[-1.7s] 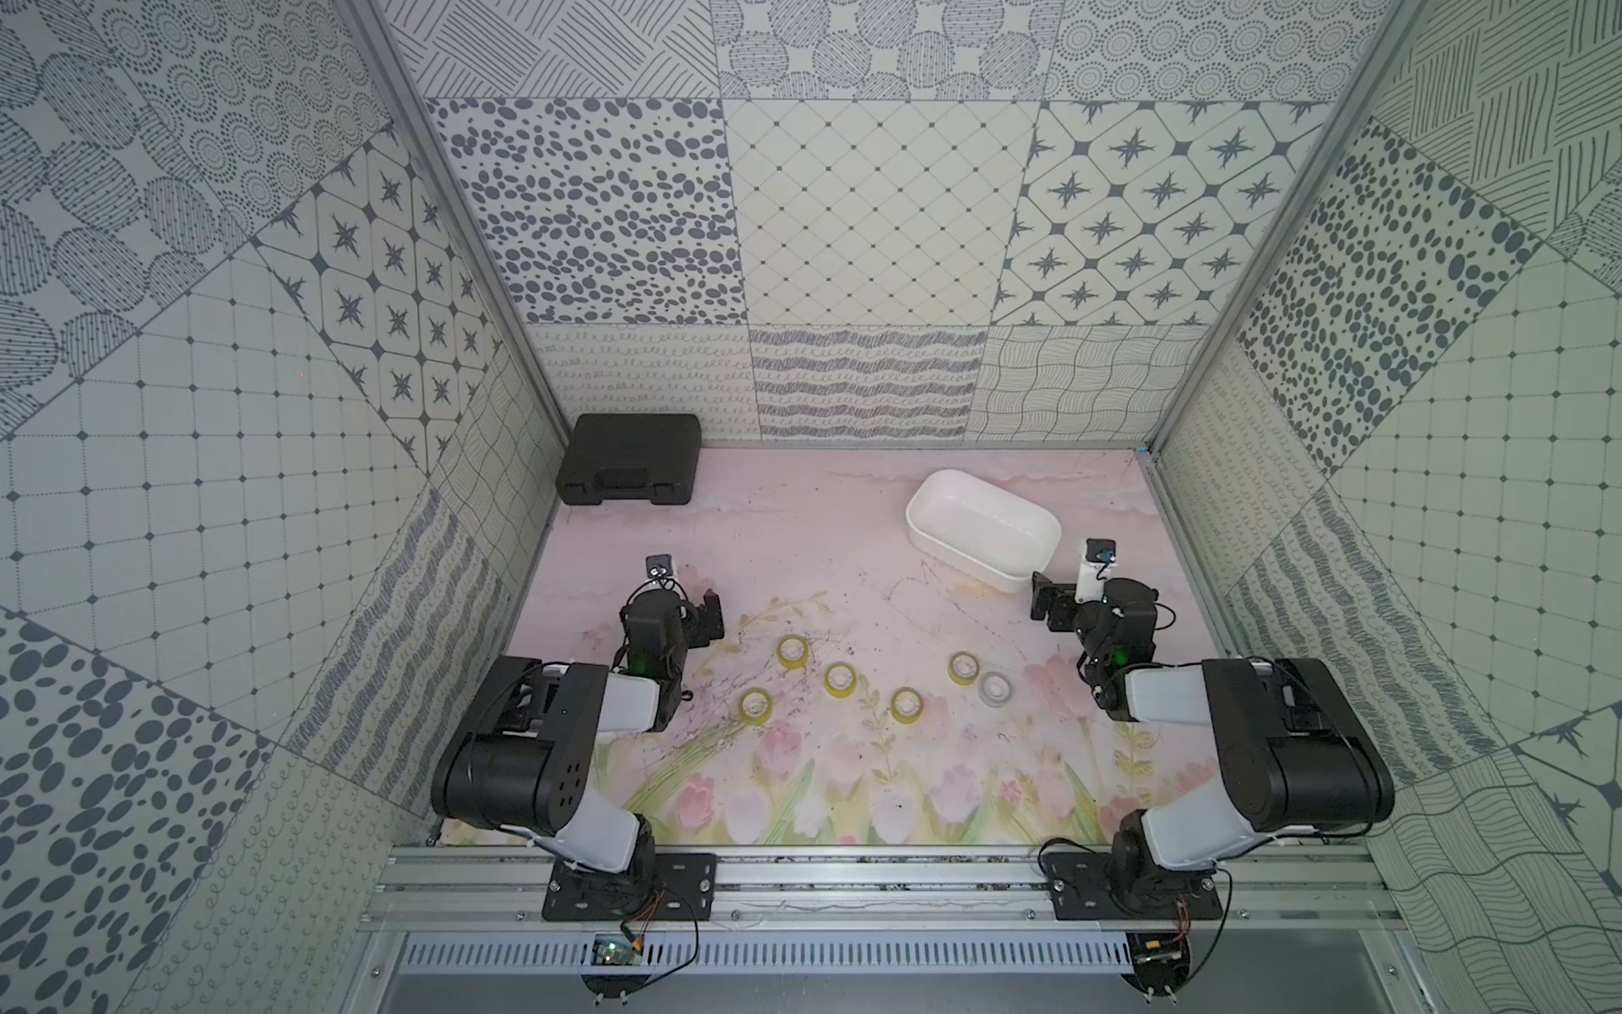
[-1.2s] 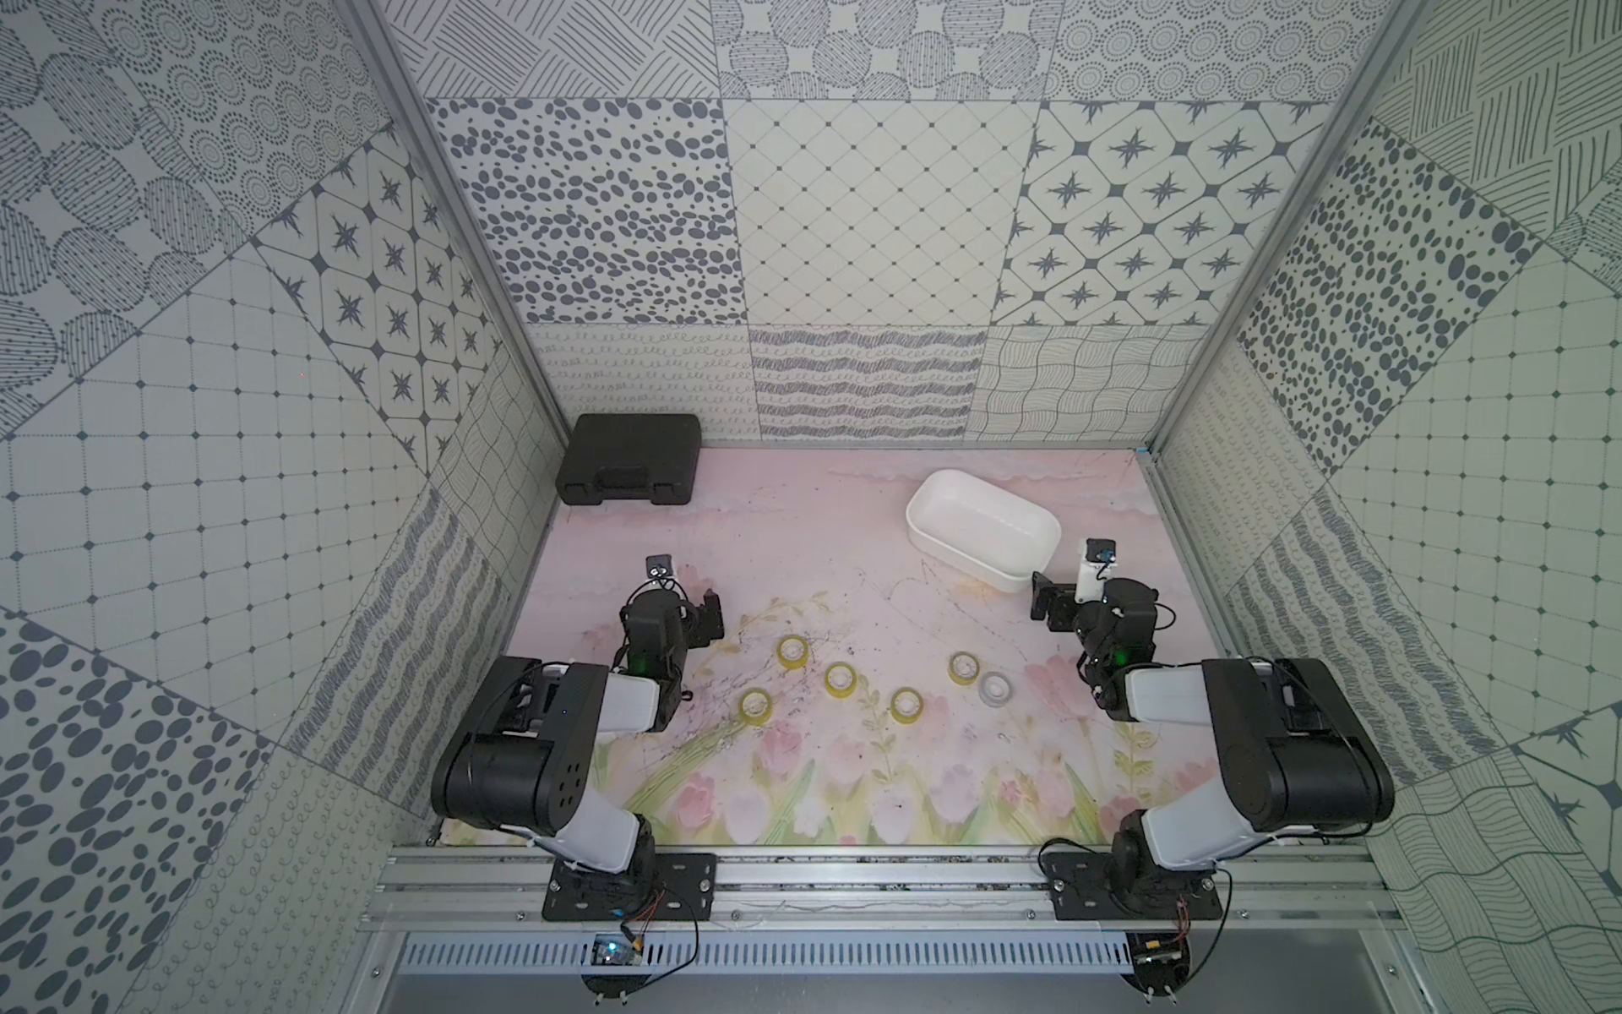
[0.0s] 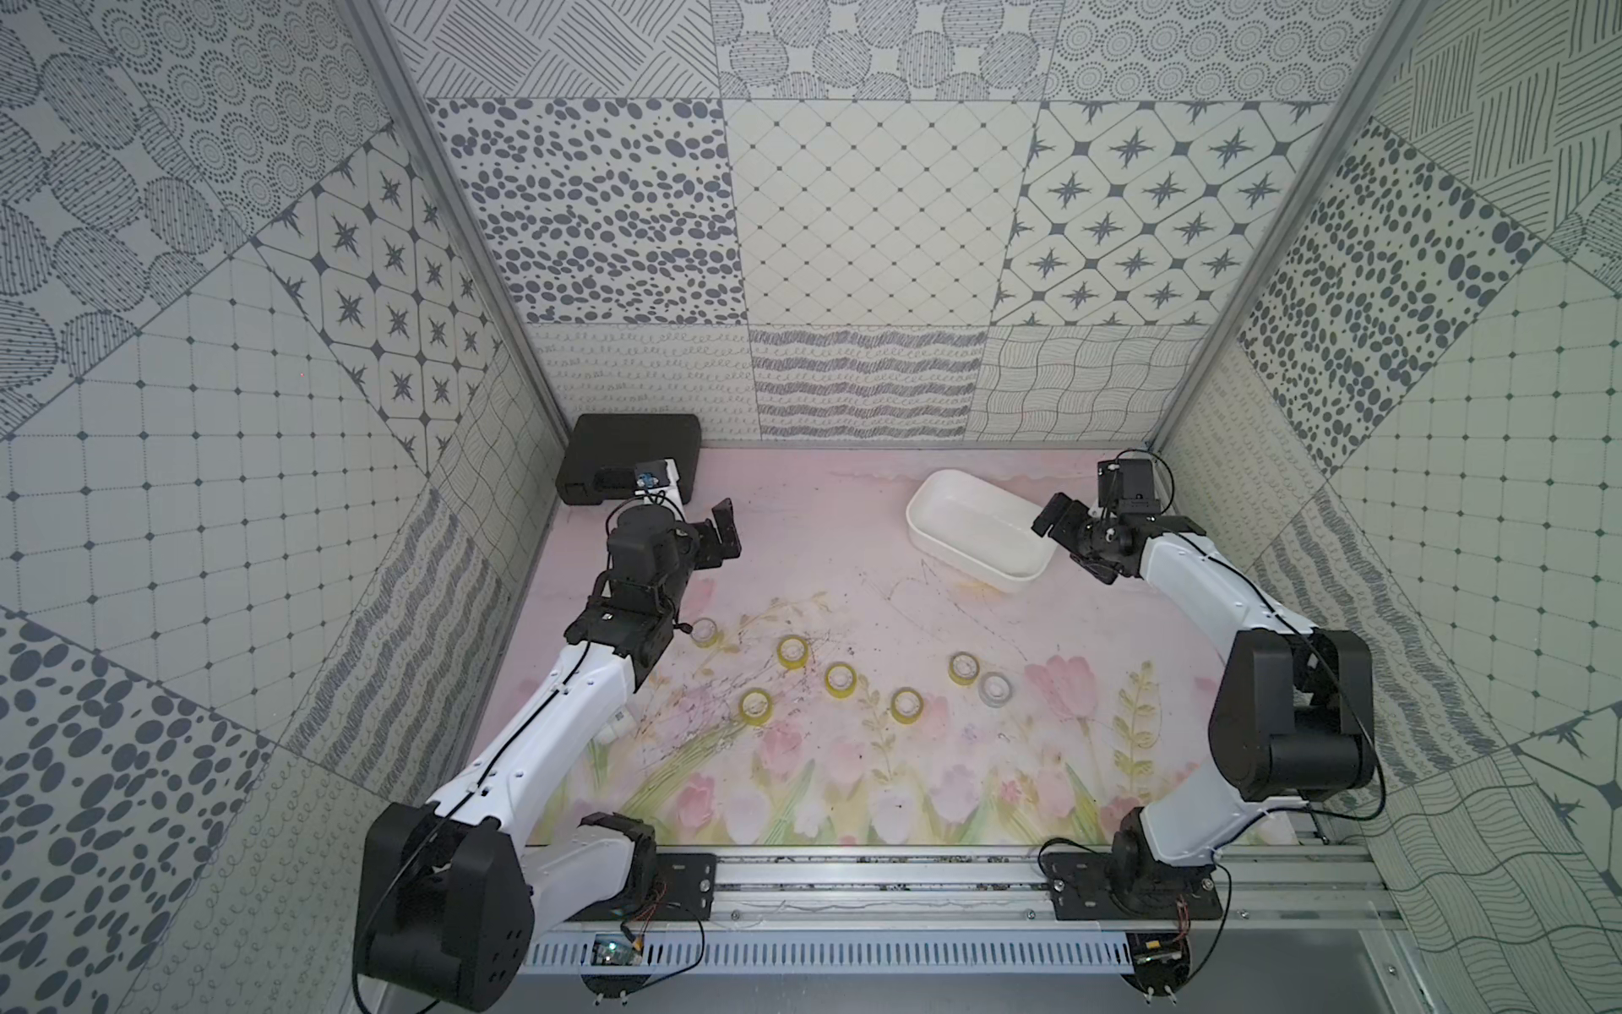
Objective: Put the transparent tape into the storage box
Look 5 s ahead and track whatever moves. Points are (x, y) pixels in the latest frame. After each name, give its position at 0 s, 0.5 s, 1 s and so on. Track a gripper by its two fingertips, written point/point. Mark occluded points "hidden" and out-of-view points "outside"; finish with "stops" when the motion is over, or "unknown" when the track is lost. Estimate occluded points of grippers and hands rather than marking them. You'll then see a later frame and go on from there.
white storage box: (983, 530) (983, 530) (954, 543) (896, 559) (879, 571) stops
robot's left gripper: (661, 510)/(724, 503) (691, 526)/(750, 519) (706, 536)/(764, 529) (721, 544)/(779, 538) (726, 574)/(783, 569) stops
robot's right gripper: (1036, 521)/(1082, 555) (1015, 557)/(1046, 577) (1012, 573)/(1015, 575) (963, 573)/(967, 574) (946, 596)/(950, 596) (936, 588)/(965, 592) (990, 623)/(1016, 629) (998, 678)/(1023, 684) (986, 673)/(1009, 679) (997, 686)/(1022, 692) (1004, 691)/(1008, 692)

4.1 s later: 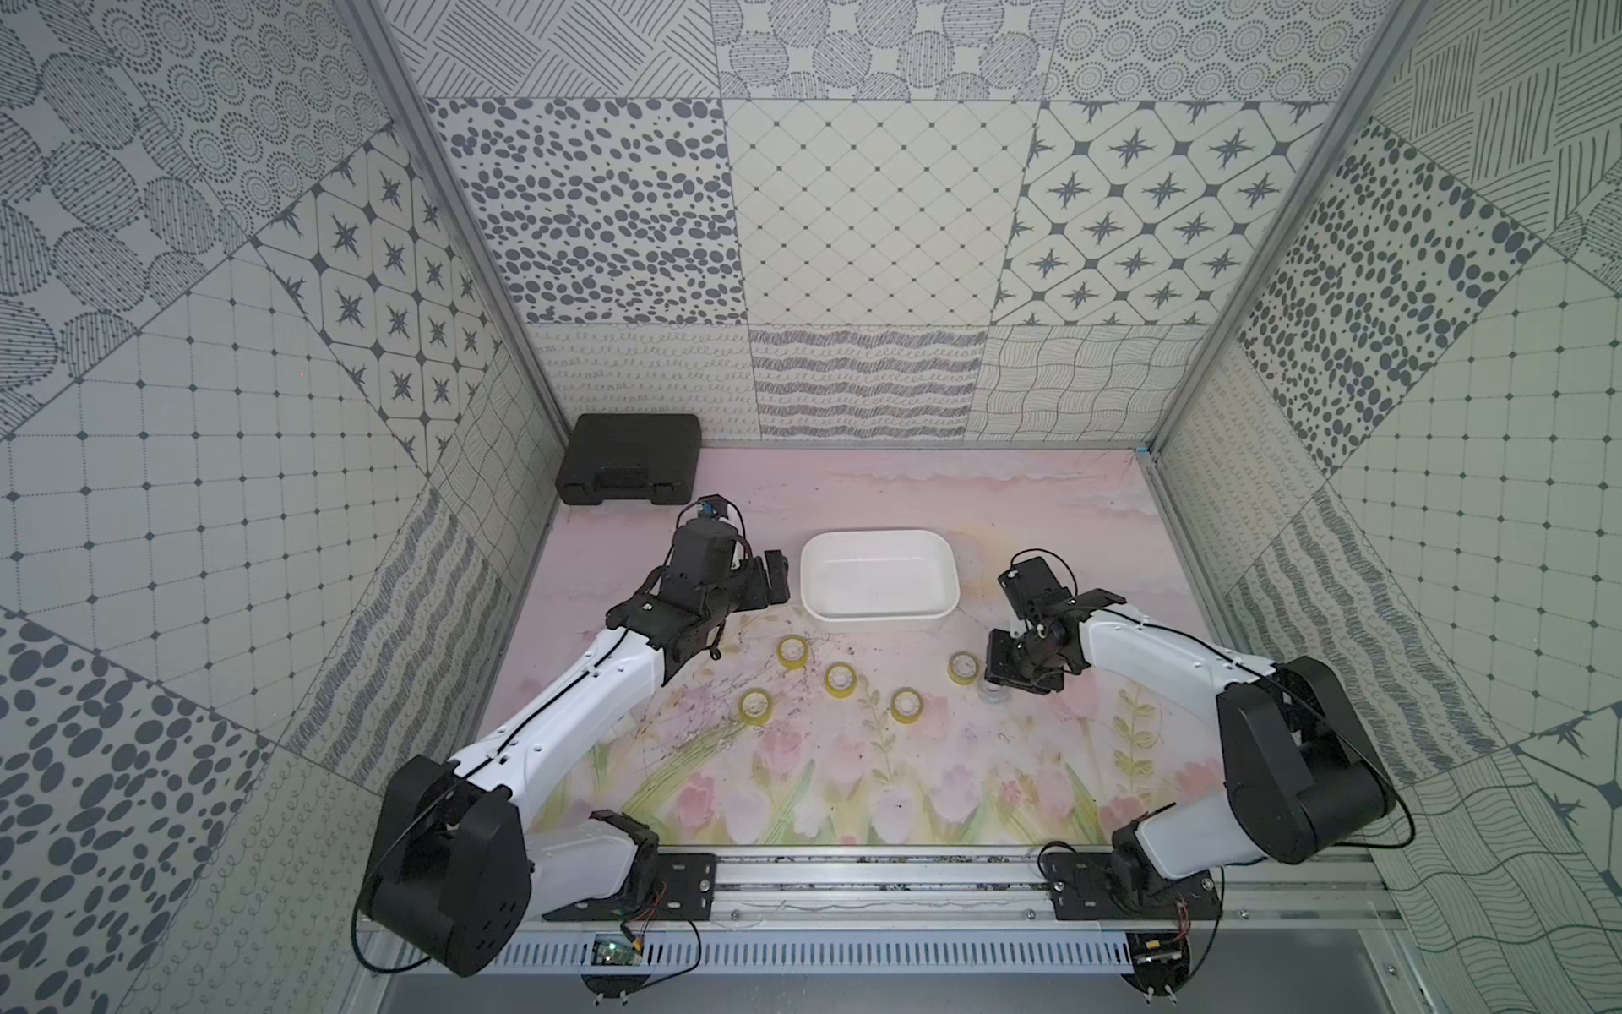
clear tape roll: (996, 687) (999, 683) (1002, 679) (963, 626) (917, 570) hidden hidden (910, 570) stops
robot's left gripper: (724, 566)/(783, 560) (725, 568)/(783, 561) (723, 570)/(781, 564) (715, 568)/(774, 558) (706, 564)/(766, 554) (710, 567)/(770, 558) (714, 567)/(773, 559) (710, 573)/(770, 565) (686, 597)/(746, 581) (656, 634)/(711, 603) (656, 661)/(704, 628)
robot's right gripper: (987, 676)/(1011, 682) (996, 687)/(1021, 693) (1005, 691)/(1011, 693) (986, 573)/(993, 573) (918, 567)/(924, 566) (916, 564)/(923, 562) (915, 567)/(926, 564) (911, 559)/(927, 554) (937, 533)/(954, 532) (947, 552)/(965, 551) (951, 549)/(968, 549)

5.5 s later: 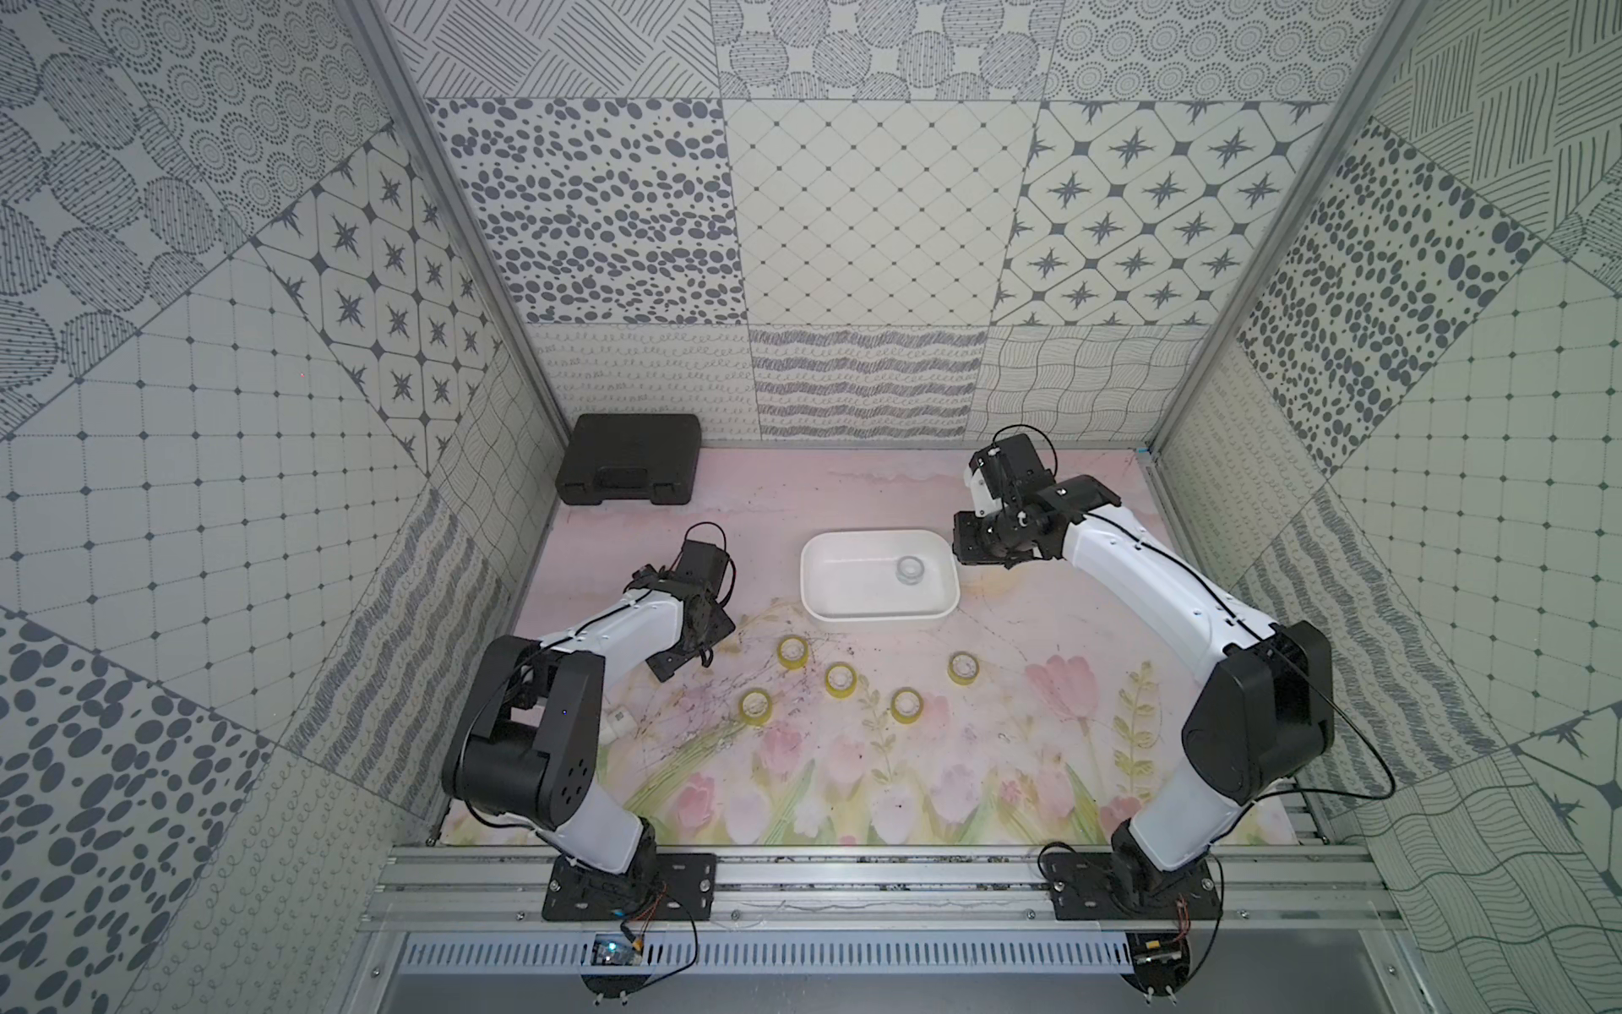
robot's left gripper: (668, 655)/(710, 625) (680, 643)/(698, 629) (692, 613)/(694, 611) (797, 525)/(801, 524) (874, 556)/(877, 556) (875, 568)/(879, 568) (860, 566)/(888, 567) (836, 536)/(877, 536) (790, 557)/(847, 553) (777, 566)/(834, 559) (759, 573)/(817, 565)
robot's right gripper: (955, 548)/(972, 549) (957, 549)/(973, 549) (961, 547)/(978, 547) (971, 542)/(989, 544) (971, 550)/(988, 552) (971, 554)/(988, 555) (970, 558)/(988, 559) (977, 620)/(997, 623) (959, 649)/(978, 650) (963, 668)/(982, 670) (971, 666)/(978, 666)

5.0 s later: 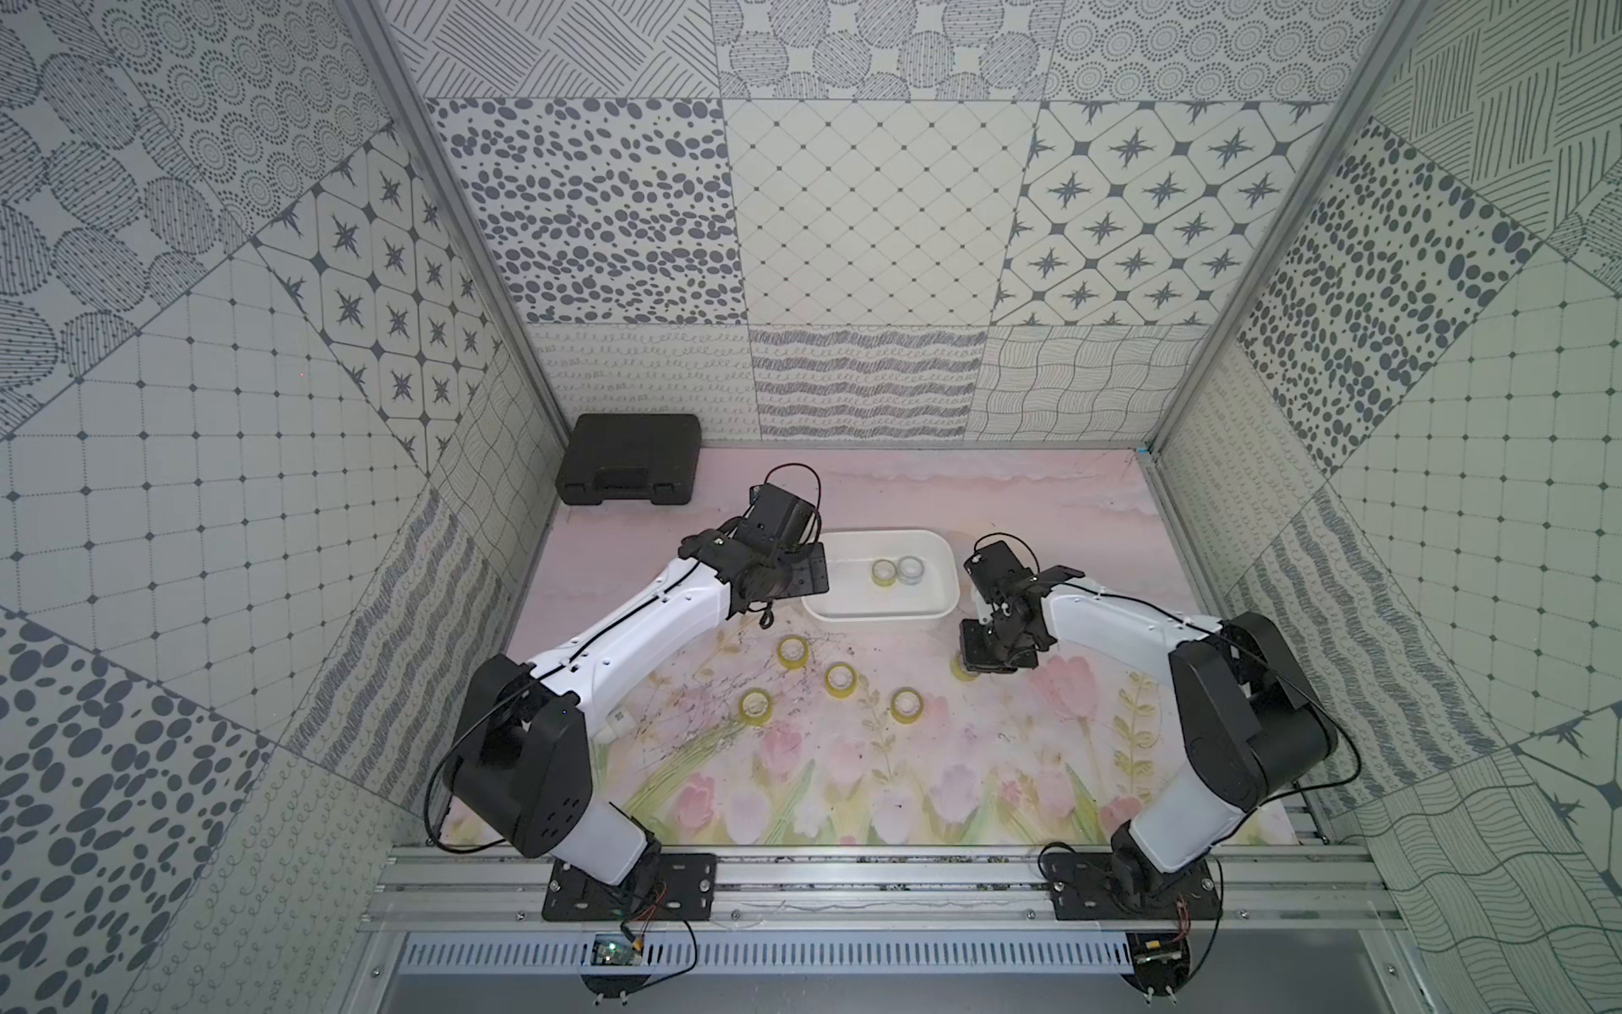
yellowish tape roll: (968, 667) (964, 605) (917, 587) (915, 601) stops
robot's left gripper: (757, 574)/(816, 566) (738, 594)/(797, 584) (731, 613)/(790, 602) (738, 614)/(795, 602) (742, 612)/(799, 601) (746, 616)/(802, 605) (744, 630)/(799, 620) (753, 644)/(797, 637) (774, 640)/(794, 637) (778, 642)/(780, 642) (769, 585)/(772, 585)
robot's right gripper: (973, 665)/(979, 665) (972, 582)/(979, 582) (919, 591)/(924, 589) (920, 606)/(925, 605) (923, 603)/(929, 601) (921, 603)/(931, 600) (906, 565)/(921, 562) (906, 514)/(922, 512) (915, 528)/(931, 526) (912, 522)/(951, 520) (905, 533)/(963, 531)

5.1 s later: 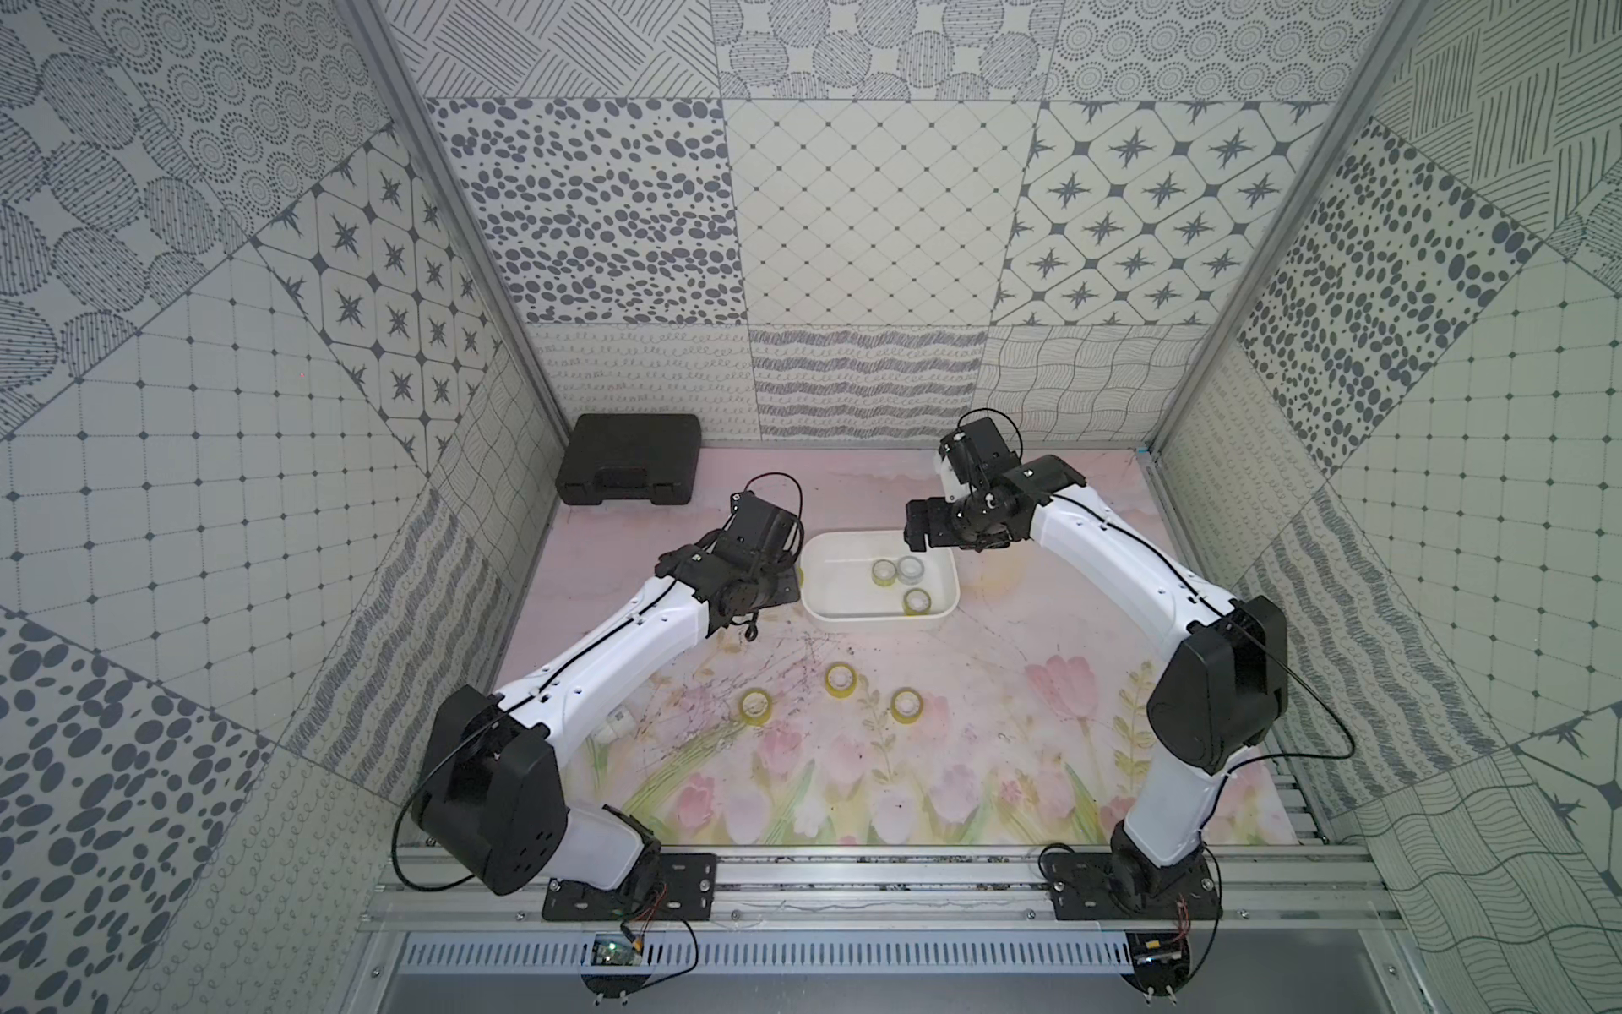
yellowish tape roll: (905, 705) (905, 705) (905, 705) (905, 705) (905, 705) (905, 705) (905, 705) (905, 705) (909, 705) (911, 693) (908, 639)
robot's left gripper: (772, 576)/(776, 576) (820, 551)/(822, 551) (841, 567)/(843, 567) (846, 565)/(850, 565) (828, 567)/(864, 566) (799, 547)/(855, 542) (742, 593)/(804, 584) (729, 616)/(791, 604) stops
robot's right gripper: (908, 535)/(965, 534) (914, 535)/(971, 536) (926, 534)/(983, 538) (929, 533)/(986, 538) (929, 537)/(985, 543) (923, 570)/(980, 569) (906, 680)/(960, 667) (899, 703)/(937, 691) (911, 707)/(930, 700) (922, 702)/(927, 700) (921, 618)/(926, 616)

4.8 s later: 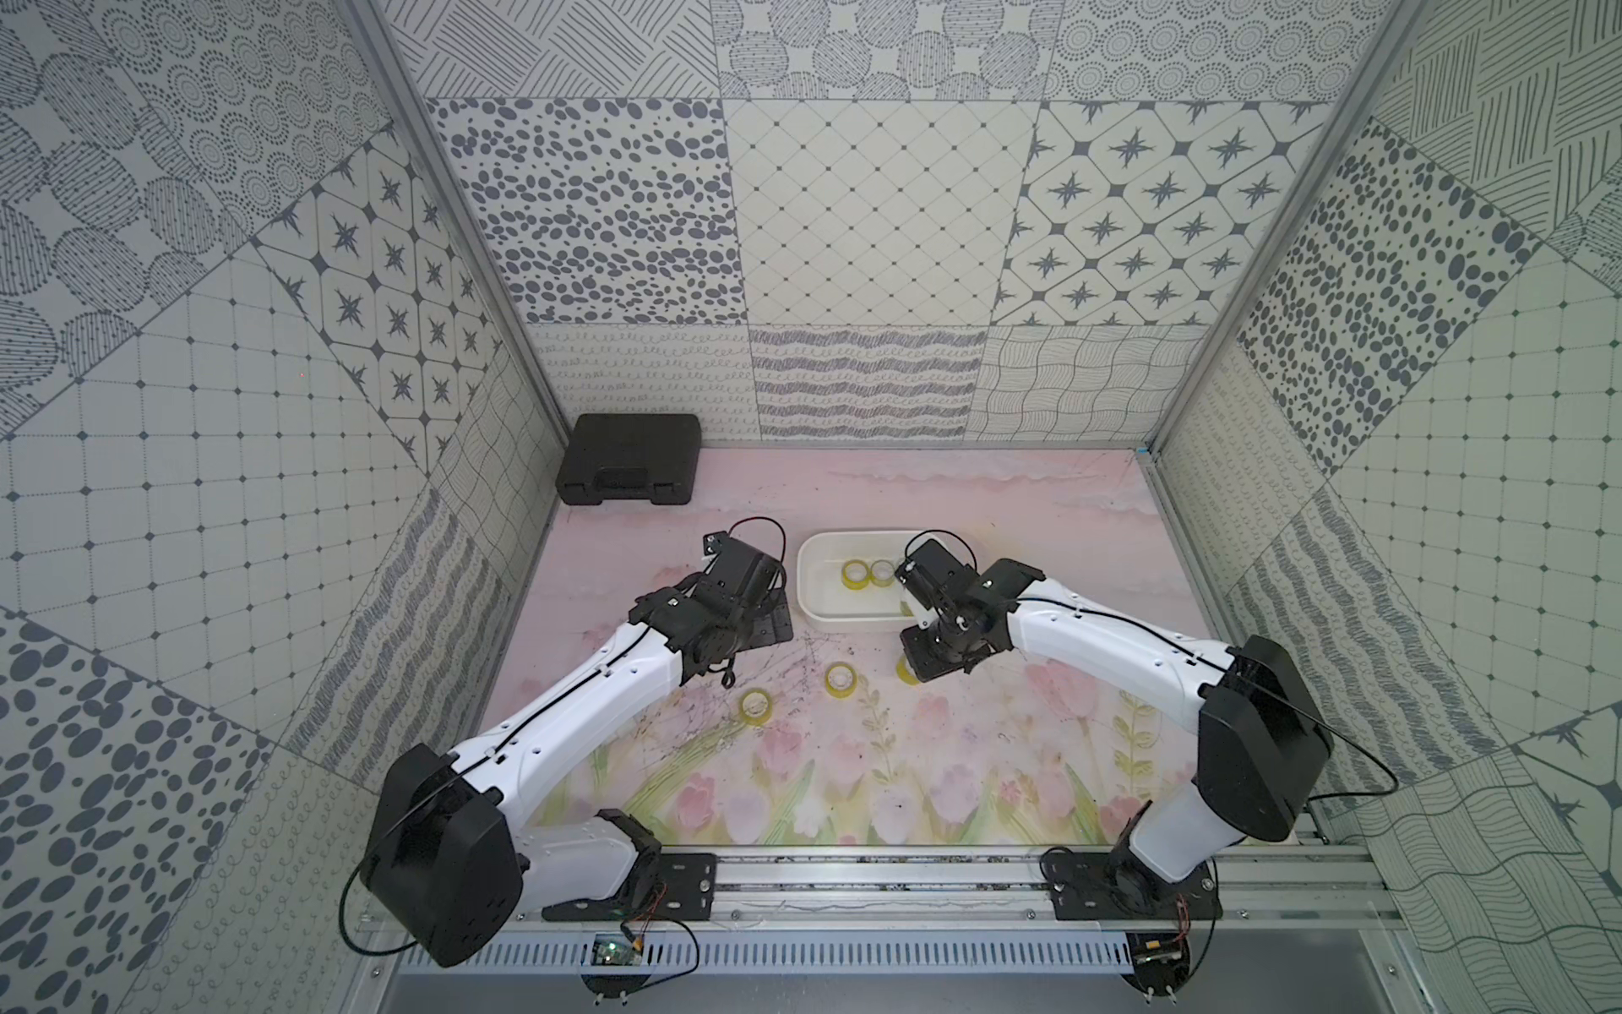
yellowish tape roll: (912, 669) (900, 578) (885, 595) stops
robot's left gripper: (715, 623)/(778, 610) (733, 615)/(794, 604) (745, 602)/(805, 593) (758, 599)/(817, 591) (772, 599)/(827, 593) (780, 605)/(834, 601) (776, 619)/(830, 615) (786, 663)/(841, 666) (805, 674)/(856, 678) (805, 666)/(849, 669) (814, 672)/(840, 673)
robot's right gripper: (921, 662)/(927, 660) (906, 575)/(912, 574) (887, 594)/(893, 592) (887, 609)/(892, 608) (884, 609)/(889, 607) (884, 609)/(894, 606) (866, 586)/(890, 579) (865, 526)/(909, 519) (880, 563)/(933, 561) stops

